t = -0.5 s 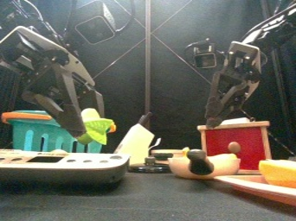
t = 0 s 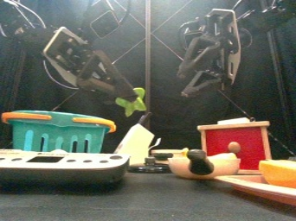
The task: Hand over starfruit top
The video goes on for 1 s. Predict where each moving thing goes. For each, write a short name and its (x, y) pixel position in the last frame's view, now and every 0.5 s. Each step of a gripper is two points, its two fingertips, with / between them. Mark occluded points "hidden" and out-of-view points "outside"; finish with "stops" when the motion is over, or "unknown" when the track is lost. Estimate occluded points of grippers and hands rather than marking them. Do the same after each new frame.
green toy starfruit top: (131, 102) (148, 93) (161, 88)
left gripper: (136, 98)/(129, 100) (156, 92)/(148, 95) (174, 88)/(163, 92)
right gripper: (179, 76)/(183, 95) (170, 70)/(177, 98) (164, 69)/(173, 102)

